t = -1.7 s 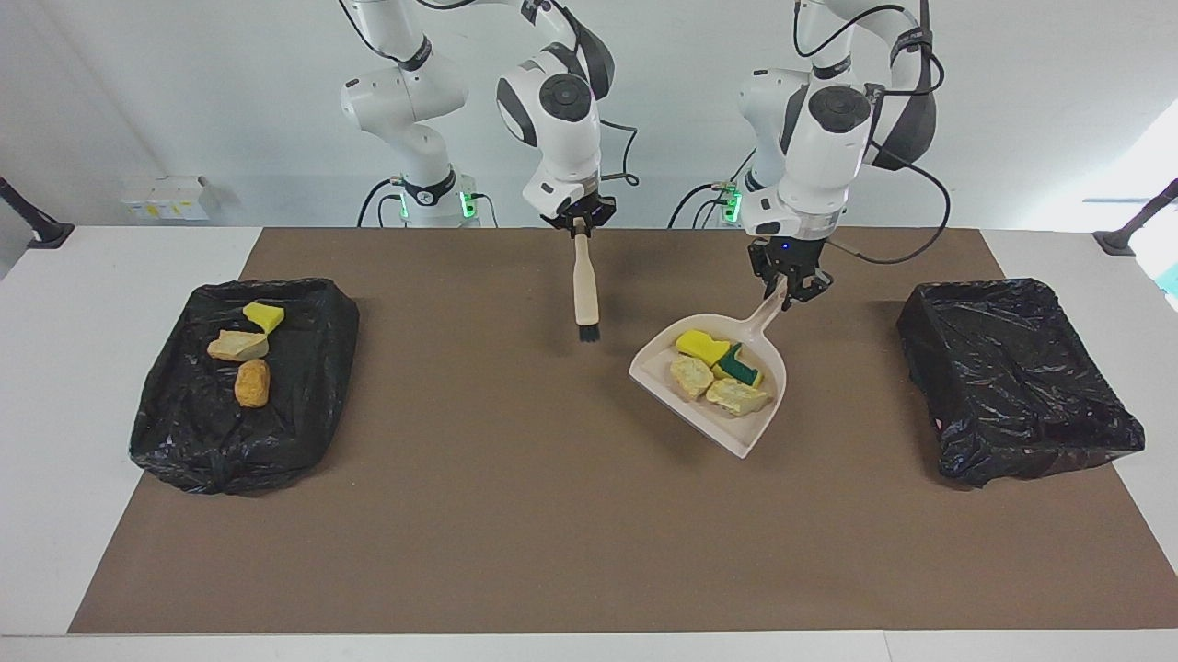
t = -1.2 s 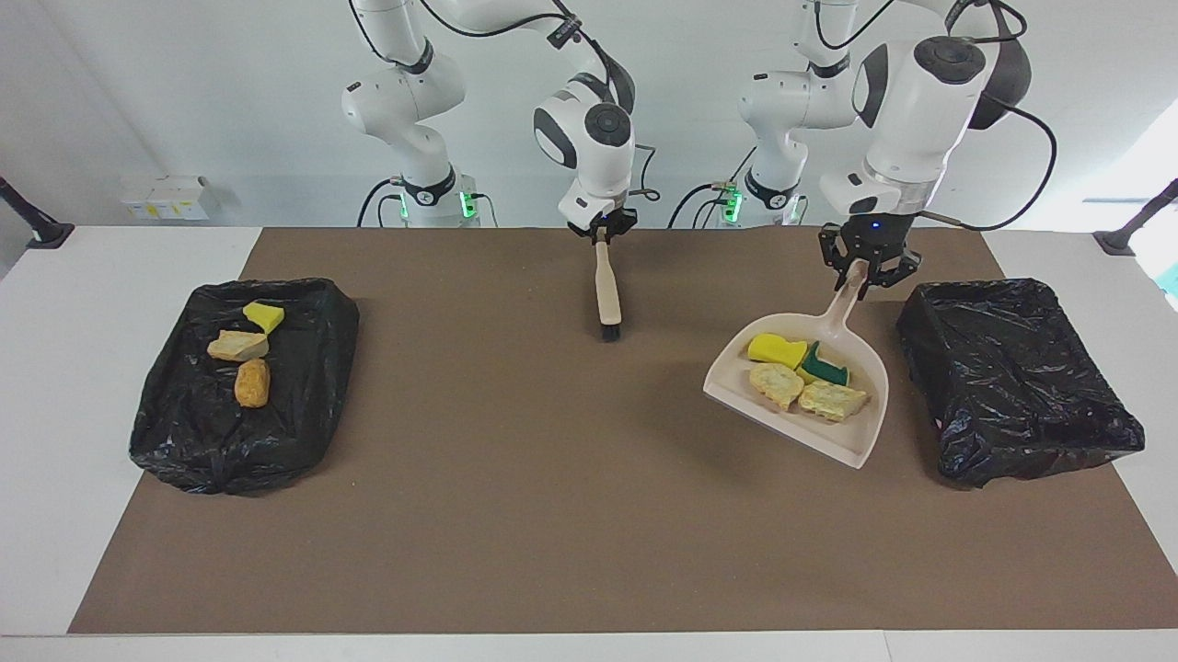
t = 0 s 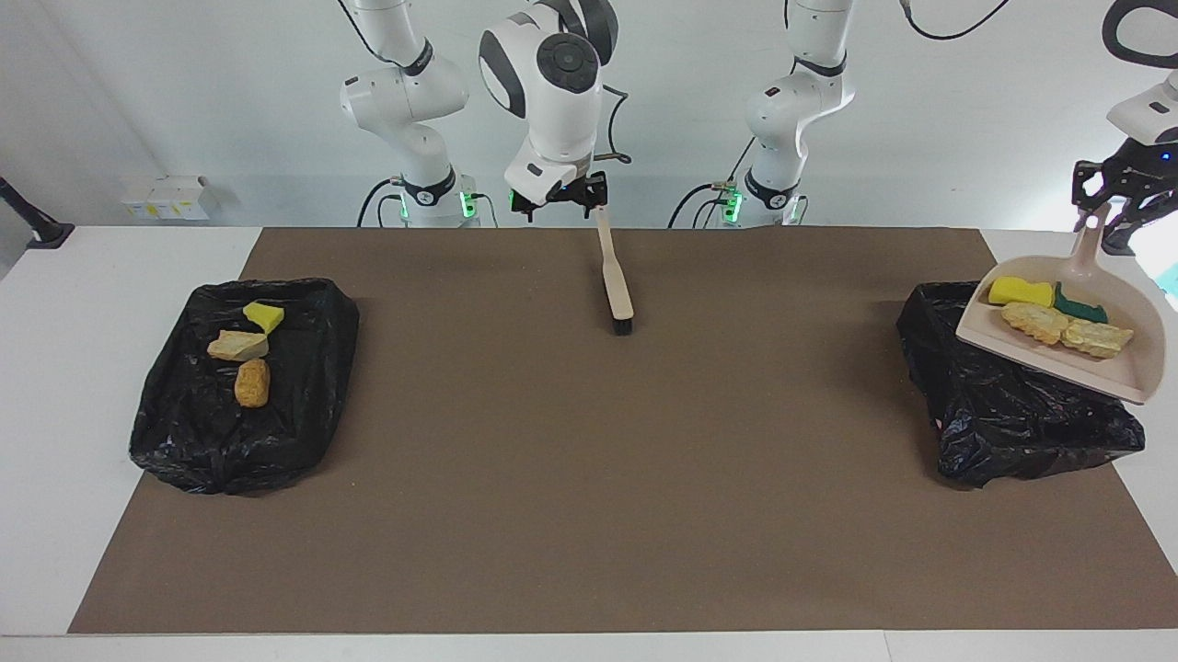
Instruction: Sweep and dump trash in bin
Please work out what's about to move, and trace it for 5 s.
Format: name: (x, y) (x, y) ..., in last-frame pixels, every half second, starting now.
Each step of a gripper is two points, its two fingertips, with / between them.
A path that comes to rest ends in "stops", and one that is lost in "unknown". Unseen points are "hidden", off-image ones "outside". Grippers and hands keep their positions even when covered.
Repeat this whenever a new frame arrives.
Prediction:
beige dustpan: (1064, 322) (1084, 323) (1095, 323) (1089, 322) (1084, 324) (1090, 326) (1101, 323) (1103, 318) (1087, 313) (1030, 327) (965, 347)
yellow sponge piece: (1020, 291) (1046, 293) (1060, 294) (1052, 295) (1033, 305) (1022, 316) (1021, 324) (1019, 336) (1016, 333) (1016, 333) hidden
green and yellow sponge piece: (1080, 305) (1105, 308) (1117, 308) (1109, 310) (1093, 319) (1084, 329) (1080, 332) (1059, 339) (1018, 357) (1014, 359) hidden
rounded bread piece: (1034, 322) (1052, 326) (1057, 328) (1039, 327) (995, 331) (959, 338) (959, 338) (959, 338) (959, 338) (959, 338) hidden
long ridged bread piece: (1097, 336) (1120, 339) (1128, 340) (1101, 344) (1052, 364) (1016, 387) (1007, 395) (1007, 395) (1007, 395) (1007, 395) hidden
robot's left gripper: (1083, 227)/(1105, 234) (1112, 234)/(1135, 241) (1141, 228)/(1165, 234) (1147, 223)/(1170, 230) (1162, 230)/outside outside outside outside outside (1129, 221)/(1150, 233) (1033, 246)/(1058, 254)
robot's right gripper: (531, 218)/(582, 215) (431, 227)/(489, 213) (345, 237)/(408, 224) (308, 235)/(375, 234) (268, 237)/(334, 241) (262, 230)/(329, 232) (272, 225)/(337, 230) stops

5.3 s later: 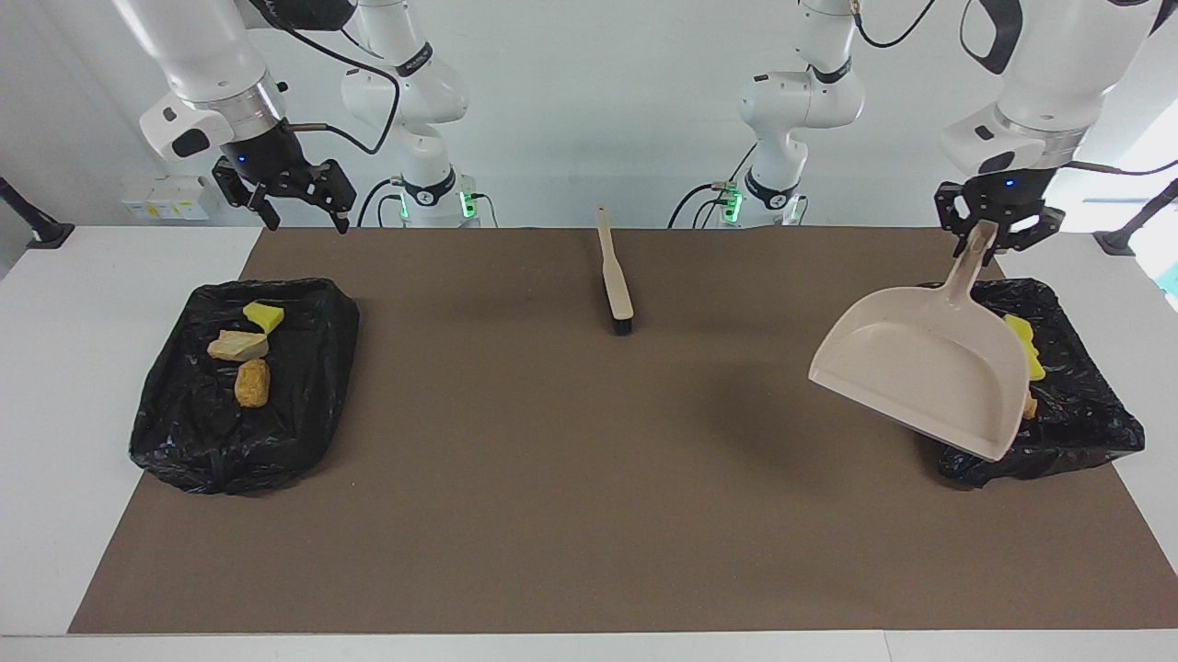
beige dustpan: (924, 357) (780, 374) (668, 403) (634, 434) (625, 441) stops
robot's left gripper: (964, 253)/(989, 260) (811, 268)/(832, 274) (669, 316)/(687, 321) (626, 348)/(643, 350) (612, 359)/(629, 359) (609, 362)/(629, 362) (604, 354)/(655, 353) (687, 340)/(742, 338) (767, 301)/(822, 301) (831, 288)/(885, 286) (898, 282)/(954, 284)

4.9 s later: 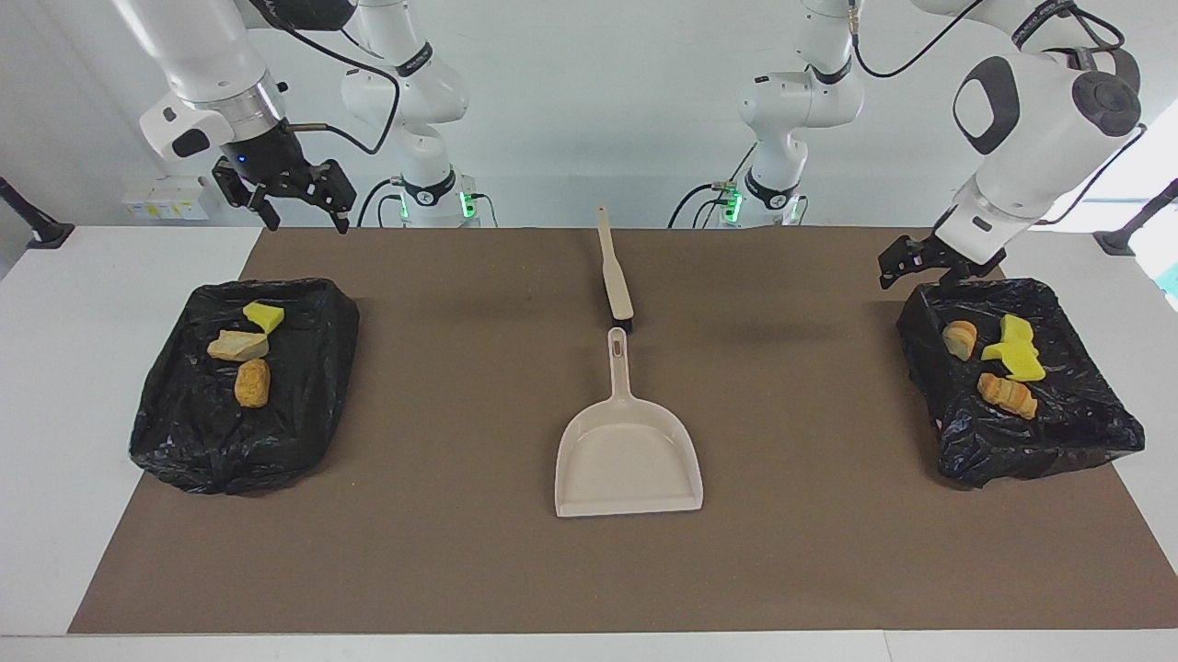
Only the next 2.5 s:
robot's left gripper: (888, 284)/(943, 285) (924, 275)/(984, 278) (934, 242)/(999, 247) (895, 224)/(961, 225) (896, 223)/(961, 224) (890, 213)/(953, 216)

